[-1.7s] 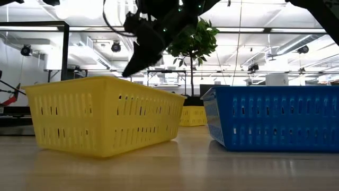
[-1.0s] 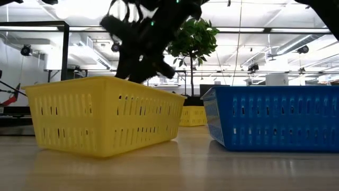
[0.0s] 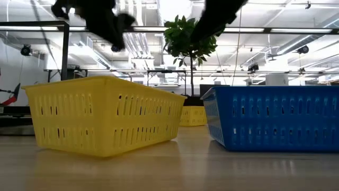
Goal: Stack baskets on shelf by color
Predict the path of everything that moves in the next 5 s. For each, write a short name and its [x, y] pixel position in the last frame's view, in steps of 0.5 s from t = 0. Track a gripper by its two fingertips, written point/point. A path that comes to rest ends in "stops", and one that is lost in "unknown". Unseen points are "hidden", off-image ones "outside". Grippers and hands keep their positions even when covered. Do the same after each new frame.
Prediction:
blue slotted plastic basket: hidden hidden hidden hidden hidden hidden hidden [143, 82] [113, 59] [87, 55] [58, 58]
black metal-framed shelf: [68, 92] [64, 92] [64, 92] [64, 92] [64, 92] [64, 92] [64, 92] [64, 92] [64, 92] [63, 92] [60, 92]
robot's left gripper: [127, 53]/[127, 53] [131, 74]/[131, 74] [148, 80]/[140, 81] [150, 74]/[147, 70] [153, 89]/[153, 86] [168, 102]/[173, 100] [169, 107]/[170, 107] [172, 50]/[172, 50] [138, 40]/[138, 40] [119, 29]/[119, 29] [94, 47]/[95, 47]
robot's right gripper: [191, 41]/[191, 43] [214, 36]/[213, 39] [215, 35]/[214, 38] [216, 36]/[214, 38] [221, 38]/[219, 40] [226, 40]/[223, 43] [227, 41]/[224, 44] [228, 44]/[225, 46] stops

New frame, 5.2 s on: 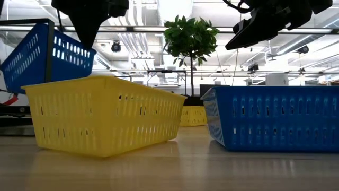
blue slotted plastic basket: [47, 60] [44, 67] [36, 90] stops
robot's left gripper: [89, 53]/[89, 53] [90, 55]/[90, 55] [84, 63]/[91, 63] outside outside outside outside outside outside [116, 14]/[116, 14] [108, 53]/[108, 53]
robot's right gripper: [230, 47]/[227, 49] [230, 47]/[227, 49] [230, 47]/[227, 49] [212, 49]/[211, 50] [143, 44]/[143, 44] [111, 80]/[111, 80] [95, 90]/[95, 90] [94, 93]/[94, 93] [135, 81]/[135, 81] [167, 62]/[167, 62] [186, 43]/[186, 43]

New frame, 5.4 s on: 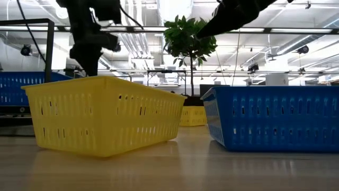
robot's left gripper: [98, 81]/[98, 81] [98, 92]/[98, 92] [96, 88]/[96, 88] [101, 86]/[101, 86] [101, 89]/[101, 89] [101, 83]/[101, 83] [110, 79]/[110, 79] [125, 77]/[125, 77] [110, 89]/[110, 89] [104, 89]/[104, 89] [125, 51]/[125, 51]

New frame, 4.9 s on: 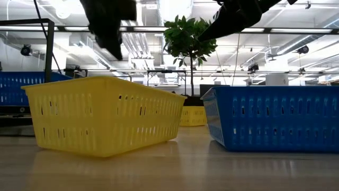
yellow slotted plastic basket: [105, 115] [105, 115] [105, 115] [105, 115] [109, 115] [141, 57] [108, 39] [85, 49] [81, 65] [81, 69] [82, 85]
robot's left gripper: [124, 60]/[124, 60] [138, 39]/[138, 39] [157, 85]/[152, 85] [161, 100]/[155, 100] [160, 107]/[159, 107] [154, 37]/[154, 37] [95, 22]/[95, 22] [70, 32]/[70, 32] [66, 47]/[66, 47] [68, 48]/[68, 48] [68, 54]/[71, 53]

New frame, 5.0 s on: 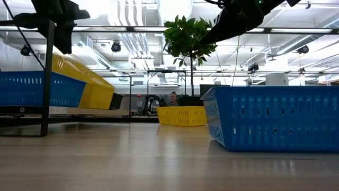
yellow slotted plastic basket: [82, 85] [84, 92] stops
black slotted plastic basket: hidden hidden hidden hidden hidden hidden hidden hidden hidden [282, 94] [238, 65]
robot's left gripper: [68, 54]/[71, 53] [75, 54]/[79, 53] [70, 80]/[70, 80] [60, 88]/[60, 88] [64, 82]/[64, 82] [118, 30]/[118, 30] outside outside outside outside outside
robot's right gripper: [200, 45]/[200, 45] [200, 45]/[200, 45] [199, 44]/[199, 44] [199, 44]/[199, 44] [199, 44]/[199, 44] [206, 54]/[206, 54] [290, 82]/[283, 84] [302, 100]/[294, 101] [299, 116]/[293, 115] [285, 109]/[285, 109] [224, 55]/[224, 55]

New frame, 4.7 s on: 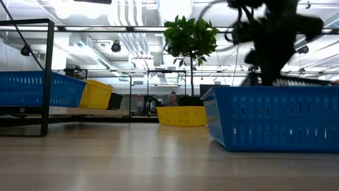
black slotted plastic basket: [282, 94] [208, 46] [151, 30] [127, 46] [119, 59] [113, 65] [108, 71] [105, 85] [104, 99] stops
robot's left gripper: [111, 0]/[111, 0] outside outside outside outside outside outside outside outside outside outside
robot's right gripper: [267, 90]/[267, 90] [189, 26]/[189, 26] [136, 1]/[136, 1] [114, 35]/[114, 35] [100, 45]/[100, 45] [99, 55]/[99, 55] [97, 56]/[97, 56] [95, 56]/[99, 56] [95, 51]/[100, 51] [123, 30]/[124, 30] [139, 47]/[139, 47]

